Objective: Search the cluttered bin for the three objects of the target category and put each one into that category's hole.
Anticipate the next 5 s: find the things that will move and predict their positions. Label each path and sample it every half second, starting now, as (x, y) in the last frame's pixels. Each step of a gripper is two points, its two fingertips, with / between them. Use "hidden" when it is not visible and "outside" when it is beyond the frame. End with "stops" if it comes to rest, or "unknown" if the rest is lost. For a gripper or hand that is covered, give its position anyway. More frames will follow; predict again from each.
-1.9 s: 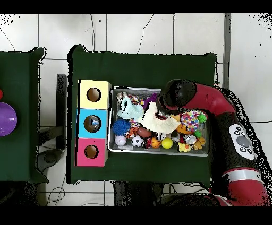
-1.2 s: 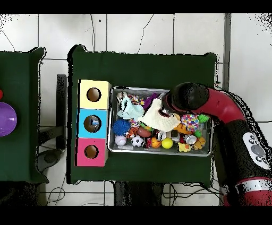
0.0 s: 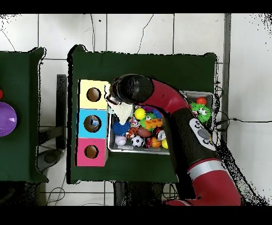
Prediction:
cream knitted cloth: (119, 104) (122, 104) (126, 107) (130, 108) (133, 109) stops
gripper: (110, 93)/(110, 93) (116, 94)/(116, 94) (129, 100)/(129, 100) (142, 107)/(142, 107) (143, 111)/(147, 103) (149, 114)/(153, 107) (172, 120)/(175, 113) (192, 118)/(195, 110) (199, 118)/(203, 111) (198, 119)/(202, 112) (195, 118)/(199, 111)

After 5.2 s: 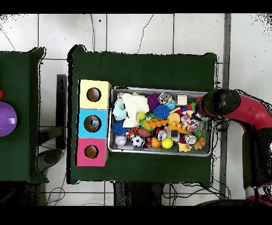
multicoloured polka-dot cloth: (191, 121) (191, 121) (191, 121) (191, 121) (186, 120) (171, 115) (156, 108) (152, 108) (157, 113) (161, 118) (163, 120)
gripper: (194, 116)/(197, 109) (187, 116)/(191, 110) (182, 117)/(184, 114) (183, 116)/(183, 116) (182, 116)/(182, 116) (165, 110)/(165, 110) (146, 99)/(146, 99) (139, 105)/(143, 98) (145, 112)/(148, 105) (175, 125)/(177, 118) (189, 120)/(192, 112)

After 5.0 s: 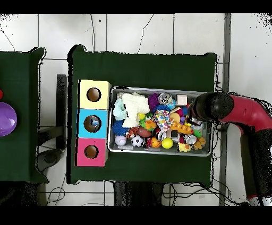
gripper: (189, 120)/(192, 112) (194, 115)/(198, 107) (197, 111)/(201, 103) (200, 106)/(203, 99) (198, 107)/(200, 99) (195, 107)/(198, 100) (194, 108)/(196, 101) (193, 111)/(195, 104) (196, 116)/(197, 109) (204, 119)/(205, 112) (203, 119)/(205, 112)

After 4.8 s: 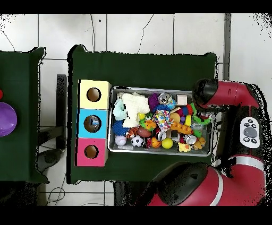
green spiky toy with eyes: (202, 115) (202, 114) (201, 114) (199, 115) (186, 111) (166, 107) (153, 113) (150, 117) (156, 117) (158, 110) (158, 108)
gripper: (204, 119)/(206, 112) (200, 116)/(202, 109) (199, 110)/(199, 110) (198, 114)/(198, 114) (182, 109)/(182, 109) (165, 102)/(165, 102) (151, 112)/(151, 111) (148, 118)/(149, 116) (153, 119)/(157, 112) (173, 117)/(178, 110) (189, 118)/(194, 111)

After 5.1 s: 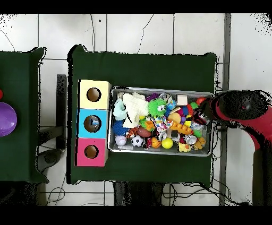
gripper: (192, 117)/(197, 110) (197, 116)/(201, 109) (203, 112)/(207, 105) (208, 109)/(213, 103) (209, 109)/(213, 103) (205, 110)/(210, 103) (200, 108)/(204, 102) (192, 108)/(197, 102) (187, 113)/(191, 106) (189, 117)/(193, 111) (195, 119)/(199, 112)

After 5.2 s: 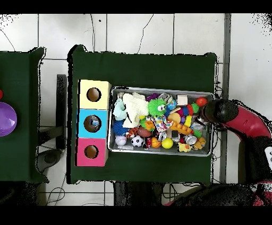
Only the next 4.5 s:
gripper: (198, 119)/(202, 113) (202, 119)/(207, 113) (197, 118)/(202, 112) (197, 119)/(201, 113) (198, 122)/(203, 116) (198, 122)/(203, 117) (198, 122)/(203, 116) (195, 124)/(200, 118) stops

